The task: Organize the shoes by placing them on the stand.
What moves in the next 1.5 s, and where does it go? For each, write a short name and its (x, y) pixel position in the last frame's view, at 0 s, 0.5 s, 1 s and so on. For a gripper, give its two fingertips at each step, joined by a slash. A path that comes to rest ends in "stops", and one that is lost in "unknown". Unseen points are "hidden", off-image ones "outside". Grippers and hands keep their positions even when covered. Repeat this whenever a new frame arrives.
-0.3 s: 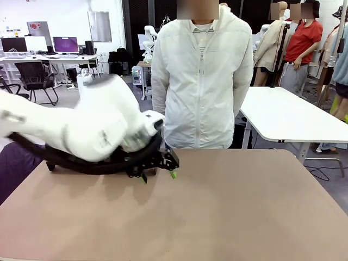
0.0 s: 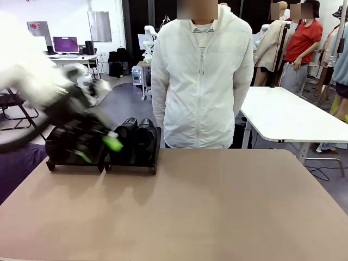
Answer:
robot's left gripper: (119, 150)/(96, 159) (52, 122)/(44, 144) (37, 129)/(34, 155) (36, 129)/(32, 155)

